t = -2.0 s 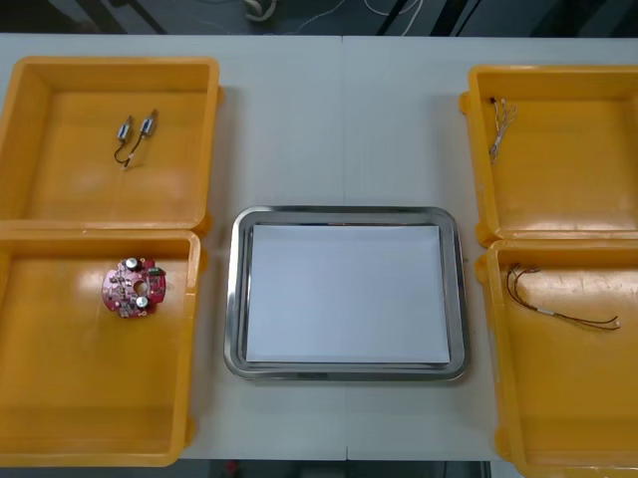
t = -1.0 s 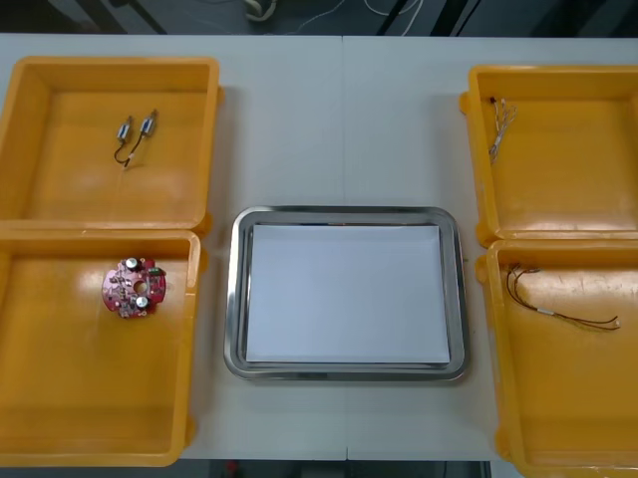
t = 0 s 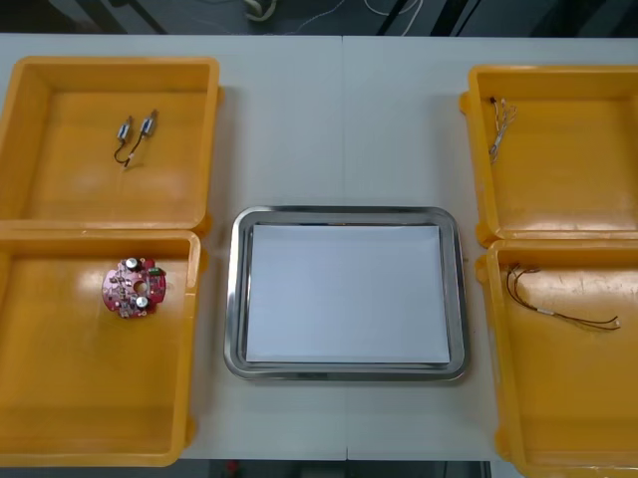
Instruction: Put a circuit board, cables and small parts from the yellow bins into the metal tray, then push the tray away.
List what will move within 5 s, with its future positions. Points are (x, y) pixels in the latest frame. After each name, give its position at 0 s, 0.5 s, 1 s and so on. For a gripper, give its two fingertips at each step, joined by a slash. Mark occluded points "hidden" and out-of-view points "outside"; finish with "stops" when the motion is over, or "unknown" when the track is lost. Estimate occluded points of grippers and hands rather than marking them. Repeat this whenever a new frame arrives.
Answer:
robot's left gripper: outside outside outside outside outside outside (7, 292)/outside (35, 293)/outside (80, 283)/(45, 283) (109, 289)/(75, 286) (138, 291)/(105, 288)
robot's right gripper: outside outside outside outside outside outside outside outside (636, 295)/outside (616, 295)/outside (609, 308)/outside

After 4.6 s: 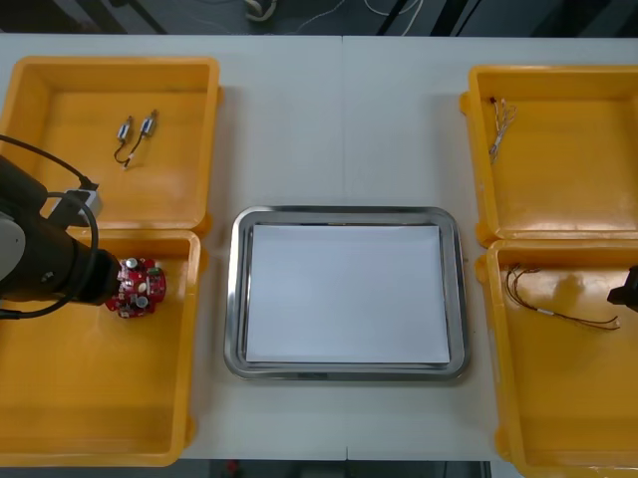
red circuit board: (134, 288) (134, 288) (134, 288) (134, 288) (134, 287) (136, 285) (138, 283) (140, 282) (145, 284) (113, 302) (93, 317)
long multicoloured cable: (549, 306) (549, 306) (549, 306) (549, 306) (550, 306) (555, 309) (559, 312) (575, 328) (593, 345) (599, 354) (597, 354)
robot's left gripper: (113, 289)/(79, 286) (144, 295)/(110, 291) (154, 298)/(121, 295) (159, 302)/(127, 299) (160, 303)/(128, 300) (163, 305)/(130, 301) (150, 301)/(143, 301) (151, 301)/(143, 300) (156, 303)/(148, 302) (123, 322)/(115, 320) (96, 342)/(88, 342)
robot's right gripper: (611, 299)/outside (610, 309)/outside (600, 314)/(629, 333) (595, 316)/(623, 335) (608, 325)/(609, 325) (609, 324)/(610, 324) (629, 320)/(629, 320) outside outside outside outside

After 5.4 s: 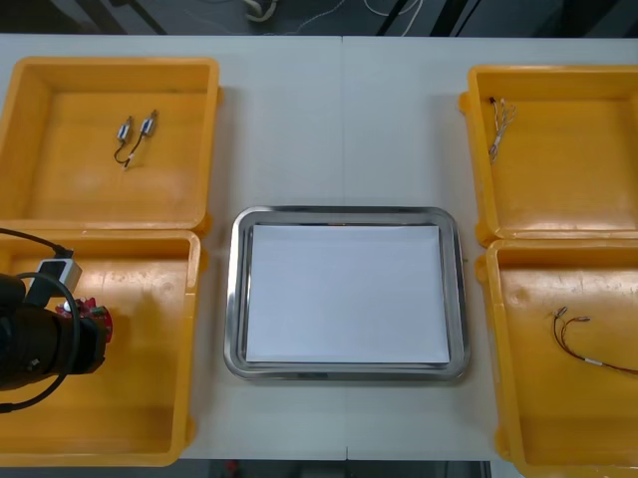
red circuit board: (78, 330) (73, 335) (73, 339) (75, 342) stops
robot's left gripper: (91, 347)/(83, 347) (87, 351)/(79, 352) (87, 353)/(79, 353) (97, 356)/(72, 358) (100, 355)/(69, 358) (90, 351)/(57, 352) (90, 355)/(59, 349) (78, 346)/(49, 335) (79, 323)/(54, 305) (77, 325)/(60, 301) (90, 330)/(74, 305)
robot's right gripper: outside outside outside (612, 335)/(636, 319) (600, 340)/(625, 324) (585, 357)/(608, 337) (580, 366)/(602, 345) (574, 370)/(596, 349) (574, 370)/(595, 348) (581, 363)/(588, 355) (583, 358)/(584, 358)

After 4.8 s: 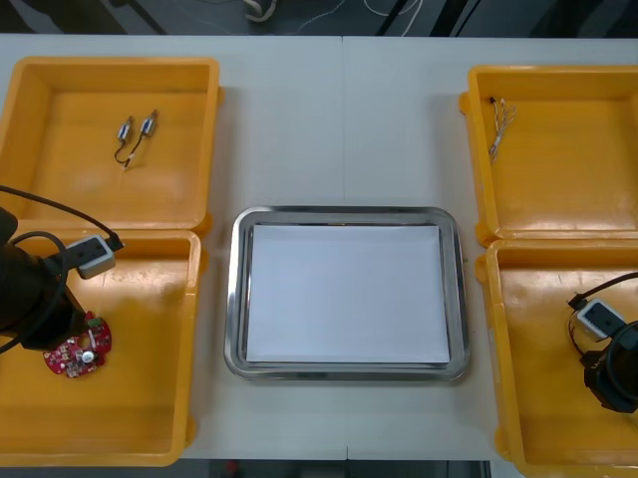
red circuit board: (77, 345) (77, 345) (77, 345) (77, 346) (77, 347) (80, 348) (77, 346) (63, 338) (52, 322) (94, 302) (159, 299)
long multicoloured cable: (596, 356) (602, 356) (631, 341) (633, 308) (635, 276) (607, 270) (573, 266) (535, 264) (527, 266) stops
robot's left gripper: (84, 329)/(67, 304) (96, 336)/(81, 310) (104, 336)/(89, 311) (103, 336)/(91, 310) (99, 328)/(95, 319) (99, 325)/(97, 322) (96, 326)/(95, 324) (81, 314)/(80, 311) (64, 301)/(63, 298) (109, 270)/(108, 267) (172, 271)/(170, 268)
robot's right gripper: (583, 359)/(584, 358) (589, 359)/(590, 358) (632, 344)/(632, 343) outside outside (626, 281)/(627, 280) (570, 270)/(570, 269) (534, 269)/(534, 268) stops

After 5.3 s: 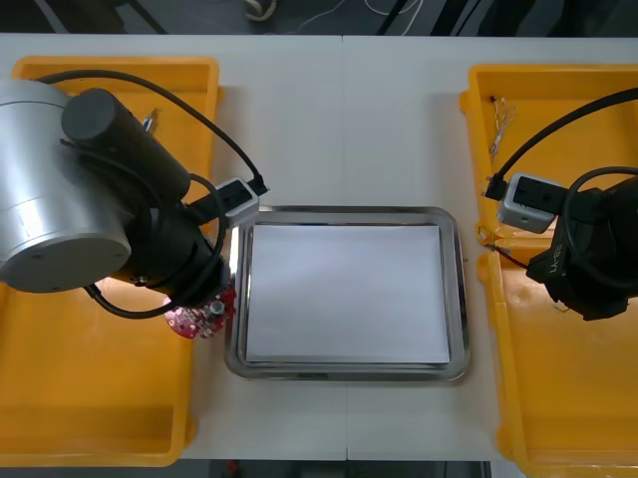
red circuit board: (199, 302) (245, 310) (257, 314) (269, 318) (277, 321) stops
long multicoloured cable: (529, 268) (528, 270) (529, 272) (530, 274) (530, 275) (530, 277) (529, 279) (499, 293) (455, 305) (429, 312) (414, 319)
robot's left gripper: (208, 273)/(206, 270) (254, 281)/(252, 279) (277, 288)/(275, 285) (285, 296)/(283, 294) (283, 297)/(281, 295) (285, 299)/(283, 297) (294, 305)/(277, 290) (297, 308)/(273, 287) (284, 285)/(256, 266) (228, 247)/(197, 233) (160, 205)/(124, 196)
robot's right gripper: (530, 273)/(530, 272) (529, 274)/(529, 274) (531, 276)/(531, 275) (531, 277)/(531, 277) (531, 280)/(531, 279) (531, 282)/(531, 281) (531, 283)/(531, 282) (505, 294)/(505, 294) (459, 310)/(459, 309) (412, 303)/(412, 302) (399, 314)/(399, 313)

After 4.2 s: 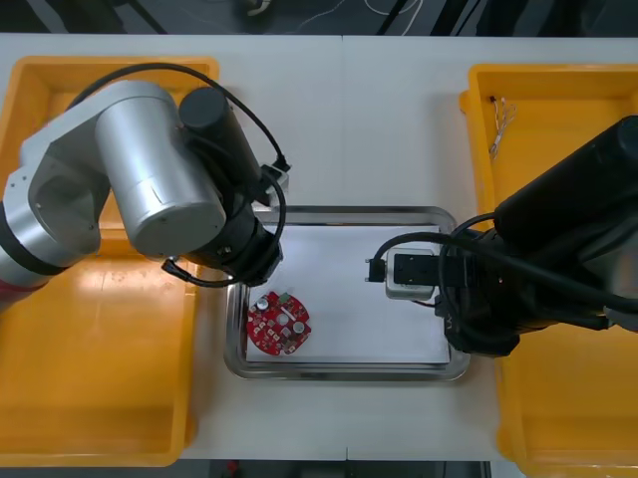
long multicoloured cable: (439, 308) (423, 314) (407, 321) (395, 328) (399, 336) stops
robot's left gripper: (265, 271)/(236, 255) (198, 235)/(165, 222) (137, 191)/(100, 186) (85, 169)/(47, 171) (56, 152)/(18, 152) (69, 148)/(34, 148) (93, 145)/(60, 146) (110, 135)/(79, 137) (127, 136)/(98, 139) (138, 138)/(109, 140) (140, 140)/(111, 140)
robot's right gripper: (438, 308)/(438, 307) (407, 305)/(407, 305) (397, 313)/(397, 312) (387, 322)/(387, 321) (388, 334)/(388, 333) (381, 349)/(386, 316) (378, 343)/(384, 310) (395, 328)/(403, 294) (425, 301)/(437, 264) (467, 253)/(485, 218) (537, 205)/(563, 181)

